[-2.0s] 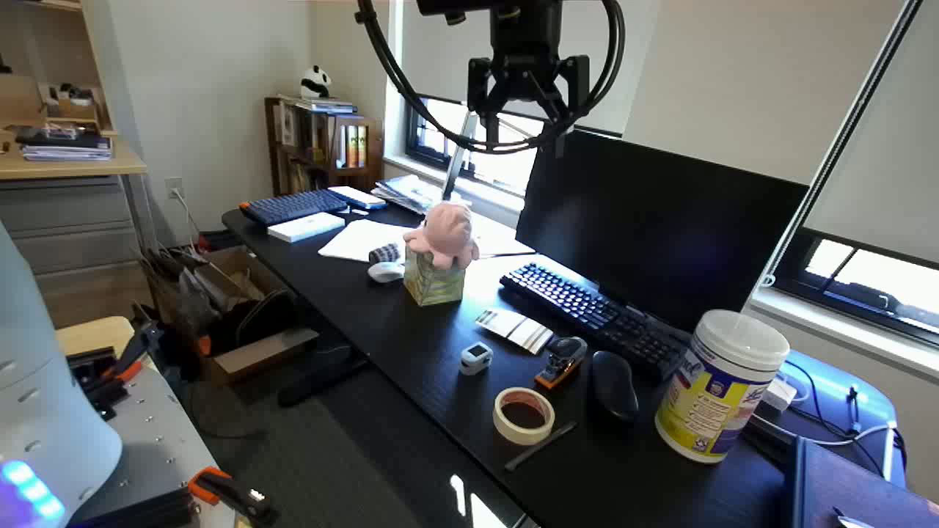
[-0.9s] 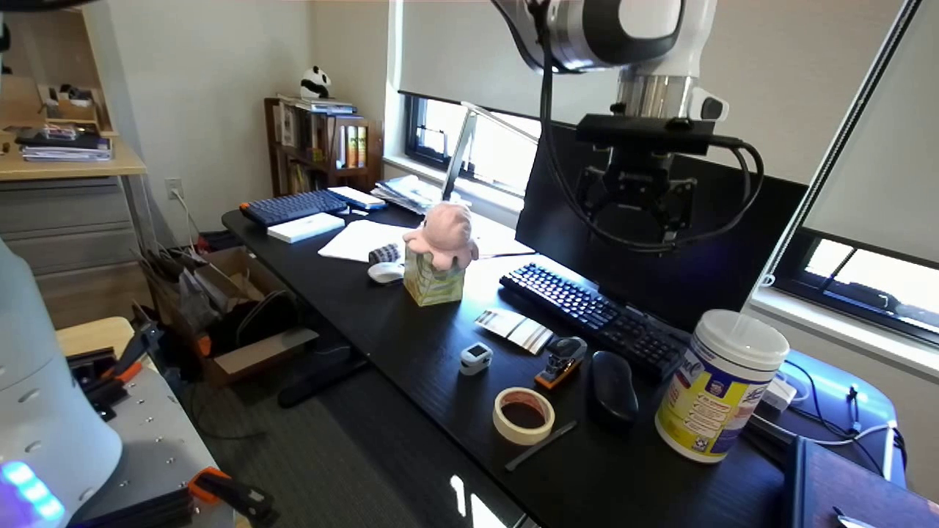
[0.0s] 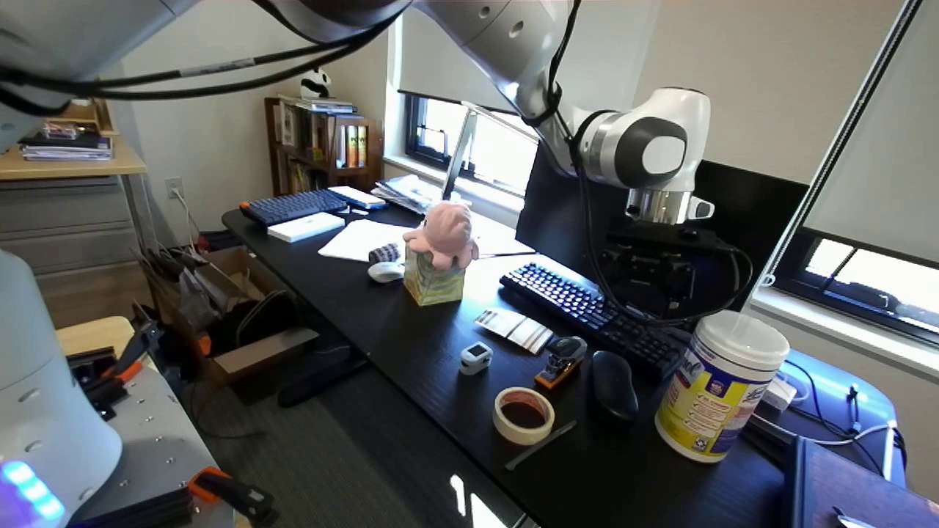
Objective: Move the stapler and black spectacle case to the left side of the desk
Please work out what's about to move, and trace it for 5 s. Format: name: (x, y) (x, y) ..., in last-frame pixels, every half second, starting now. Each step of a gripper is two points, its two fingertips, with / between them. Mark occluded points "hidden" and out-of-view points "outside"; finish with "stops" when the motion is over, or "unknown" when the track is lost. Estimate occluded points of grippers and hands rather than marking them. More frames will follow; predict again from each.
orange and black stapler: (560, 362) (560, 362) (560, 362) (560, 362) (560, 362) (560, 362) (560, 362) (563, 364) (566, 365) (550, 344) (521, 290)
gripper: (661, 319)/(608, 308) (628, 325)/(581, 306) (616, 325)/(574, 303) (600, 350)/(570, 326) (597, 357)/(569, 332) (601, 344)/(561, 331) (603, 357)/(564, 345) (599, 360)/(578, 353) (595, 356)/(578, 351) (576, 337)/(558, 333) (546, 273)/(527, 274)

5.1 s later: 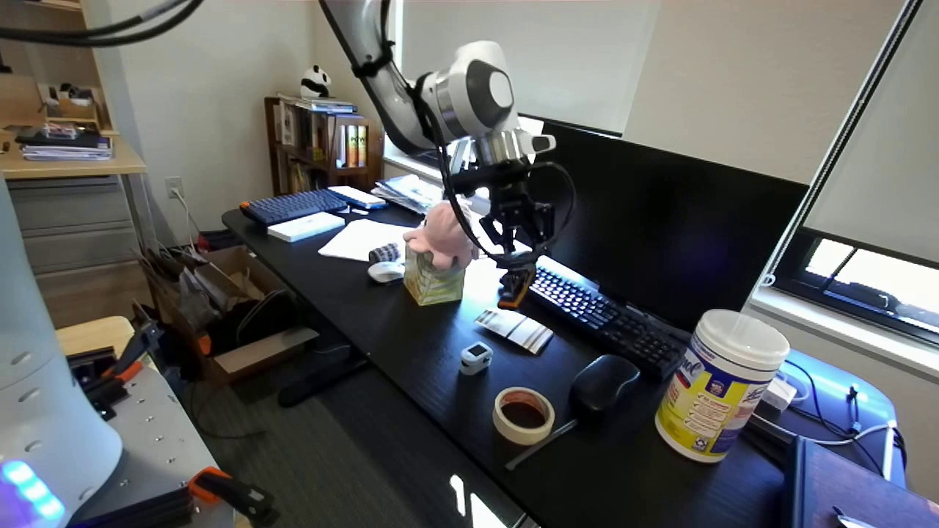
orange and black stapler: (516, 282) (477, 264) (439, 279) (413, 283) (387, 286) stops
gripper: (537, 265)/(519, 266) (497, 244)/(480, 249) (457, 264)/(441, 268) (416, 278)/(400, 285) (387, 271)/(372, 277) (386, 275)/(366, 281) (396, 266)/(360, 274) (397, 255)/(357, 261) (426, 259)/(380, 260) (550, 275)/(494, 268) (654, 330)/(591, 313)

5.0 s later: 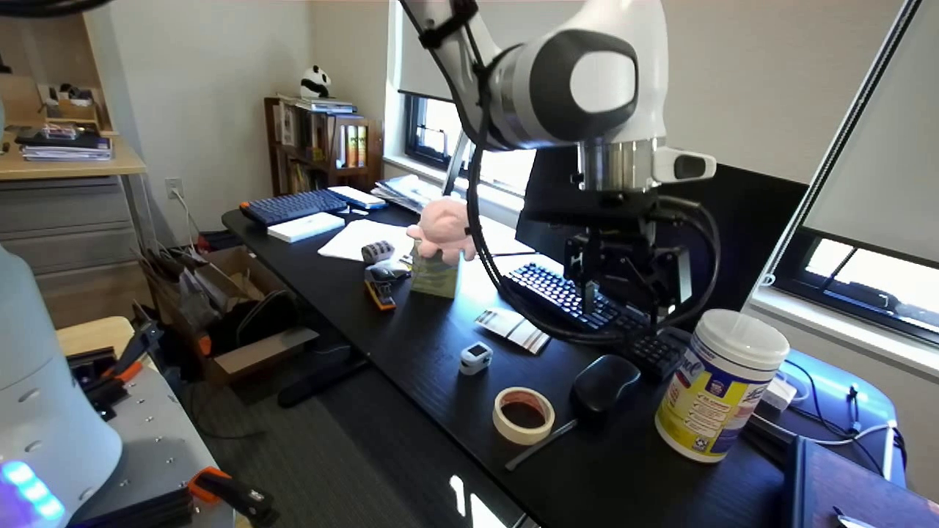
black spectacle case: (605, 384) (605, 384) (605, 384) (604, 384) (603, 384) (597, 377) (582, 350) (521, 325) (453, 301) (397, 282) (361, 271)
gripper: (654, 330)/(591, 313) (633, 352)/(581, 336) (632, 366)/(584, 350) (637, 386)/(590, 368) (630, 390)/(591, 374) (629, 383)/(589, 369) (615, 346)/(572, 341) (544, 316)/(503, 319) (476, 292)/(438, 298) (407, 273)/(374, 278) (390, 272)/(358, 276)

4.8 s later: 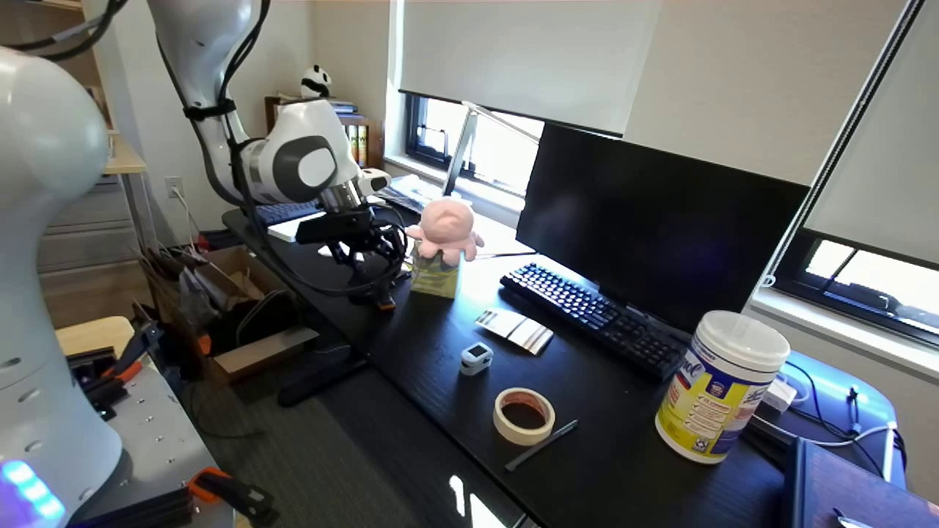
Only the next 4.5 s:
black spectacle case: (373, 274) (343, 265) (319, 259) (327, 271) (345, 275) (357, 273) (367, 271) (362, 271) stops
gripper: (394, 273)/(363, 277) (370, 262)/(338, 269) (336, 252)/(303, 263) (329, 261)/(299, 274) (353, 264)/(328, 280) (363, 257)/(335, 277) (381, 241)/(354, 262) (381, 240)/(352, 261) (423, 227)/(386, 246) (484, 254)/(437, 268)

